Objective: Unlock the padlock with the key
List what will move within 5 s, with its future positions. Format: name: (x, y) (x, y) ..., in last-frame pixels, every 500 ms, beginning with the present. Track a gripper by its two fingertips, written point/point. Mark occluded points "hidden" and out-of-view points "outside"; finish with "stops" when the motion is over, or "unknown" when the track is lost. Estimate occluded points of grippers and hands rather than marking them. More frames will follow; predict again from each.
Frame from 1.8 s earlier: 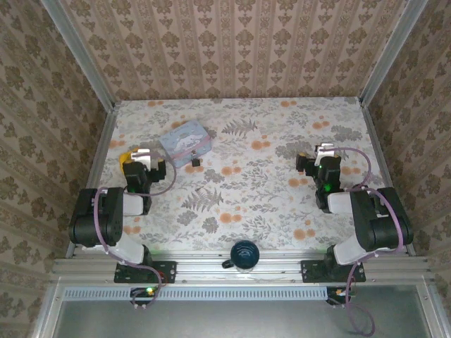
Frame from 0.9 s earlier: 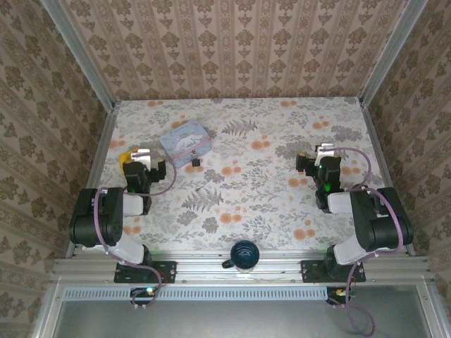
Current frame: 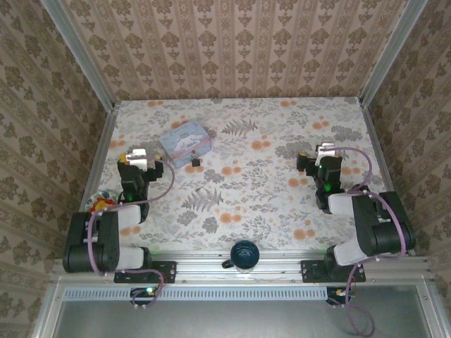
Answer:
robot's left gripper: (129, 158)/(155, 156) (130, 162)/(157, 158) (167, 173)/(192, 175) (188, 179)/(209, 184) (197, 182)/(216, 186) (209, 188)/(227, 192) (211, 186)/(227, 190) (207, 190)/(214, 193) (207, 197)/(210, 198) (212, 194)/(216, 196) (214, 192)/(219, 194)
robot's right gripper: (304, 153)/(329, 155) (304, 153)/(330, 155) (301, 157)/(328, 162) (299, 167)/(326, 173) (300, 168)/(327, 175) (299, 167)/(326, 174) (298, 167)/(324, 174) stops

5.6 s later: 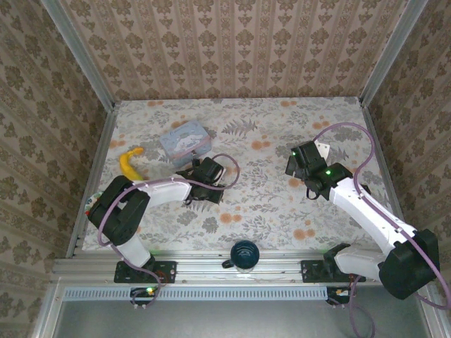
robot's left gripper: (218, 193)/(219, 194) (221, 191)/(221, 191) (225, 185)/(225, 185) (230, 181)/(230, 181) (238, 175)/(238, 175) (240, 174)/(240, 174) (241, 174)/(241, 174) (241, 173)/(241, 173) (241, 173)/(241, 173) (237, 166)/(242, 176) (212, 160)/(227, 175)
robot's right gripper: (296, 164)/(323, 171) (296, 164)/(323, 171) (292, 165)/(319, 171) (269, 163)/(284, 167) (249, 164)/(254, 165) (247, 166)/(251, 165) (244, 165)/(247, 164) (244, 165)/(247, 165) (244, 164)/(244, 164) (248, 165)/(248, 165) (250, 162)/(251, 162)

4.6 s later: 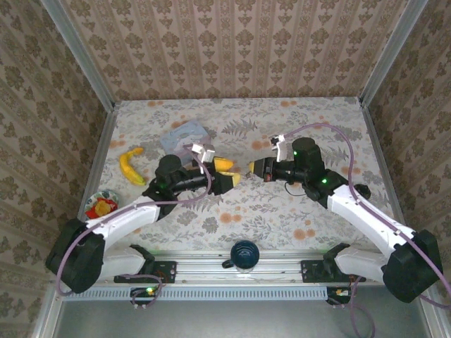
small metal key: (249, 171) (248, 173) (245, 174) (237, 173) (233, 170) (233, 170) (235, 169) (240, 171) (248, 175) hidden hidden
robot's left gripper: (233, 164)/(240, 176) (209, 159)/(226, 173) (214, 166)/(226, 176) (230, 171)/(235, 178) (234, 173)/(236, 175) (234, 174)/(234, 174) (230, 170)/(233, 174) (221, 168)/(225, 173) (205, 163)/(213, 166) (187, 163)/(197, 164) (181, 163)/(192, 162)
robot's right gripper: (250, 166)/(250, 166) (248, 162)/(249, 162) (245, 166)/(246, 166) (236, 164)/(236, 164) (230, 163)/(231, 163) (230, 164)/(230, 164) (231, 162)/(231, 162) (238, 161)/(238, 161) (256, 172)/(256, 172) (266, 172)/(267, 172) (266, 172)/(266, 172)

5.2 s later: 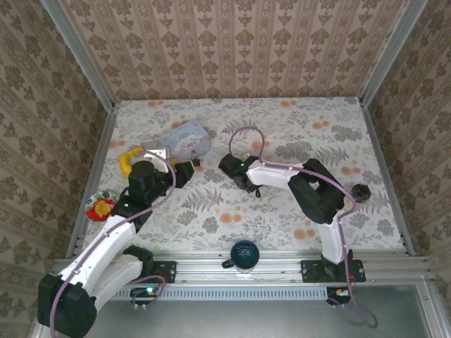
robot's left gripper: (181, 162)/(191, 162) (180, 162)/(190, 162) (180, 162)/(191, 162) (187, 168)/(207, 169) (188, 166)/(209, 167) (188, 166)/(208, 167) (188, 169)/(207, 167) (211, 177)/(225, 175) (228, 175)/(236, 173) (235, 173)/(239, 170) (240, 173)/(243, 171)
robot's right gripper: (262, 177)/(262, 177) (250, 183)/(254, 180) (241, 186)/(251, 181) (258, 186)/(269, 185) (255, 186)/(263, 187) (257, 186)/(259, 186) (258, 186)/(258, 186) (255, 181)/(256, 181) (252, 178)/(252, 178) (249, 176)/(249, 176) (248, 175)/(248, 175)

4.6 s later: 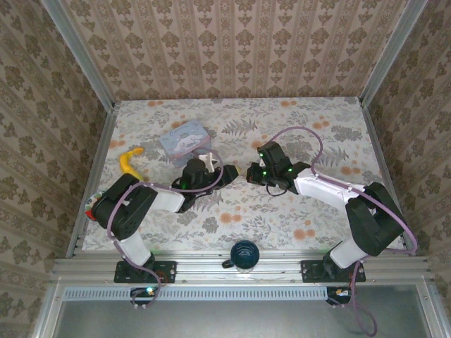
small metal key: (244, 176) (243, 175) (239, 173) (235, 170) (234, 168) (237, 168) (237, 168) (236, 167) stops
robot's left gripper: (236, 173)/(240, 170) (240, 173)/(243, 171) (242, 171)/(242, 171) (239, 166)/(239, 166) (233, 161)/(233, 161) (237, 166)/(237, 166) (238, 161)/(238, 161) (237, 161)/(237, 161) (236, 160)/(236, 160) (236, 160)/(236, 160) (235, 157)/(235, 159)
robot's right gripper: (249, 175)/(249, 175) (248, 176)/(248, 176) (248, 176)/(248, 176) (243, 169)/(254, 171) (247, 166)/(259, 164) (240, 170)/(245, 163) (236, 170)/(239, 165) (236, 171)/(237, 167) stops

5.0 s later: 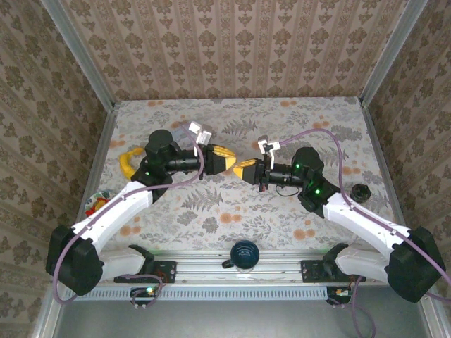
small metal key: (234, 165) (245, 165) (257, 166) (262, 169) (265, 169) (266, 170) (267, 170) (267, 169) stops
robot's left gripper: (235, 156)/(235, 159) (201, 137)/(217, 144) (184, 164)/(209, 162) (189, 170)/(213, 169) (185, 169)/(209, 169) (175, 168)/(198, 165) (184, 165)/(207, 164) (187, 162)/(204, 159) (192, 160)/(201, 158) stops
robot's right gripper: (235, 169)/(235, 168) (244, 169)/(245, 169) (260, 171)/(260, 171) (264, 174)/(265, 174) (268, 174)/(268, 174) (268, 174)/(269, 174) (269, 175)/(270, 175) (270, 171)/(271, 171) stops

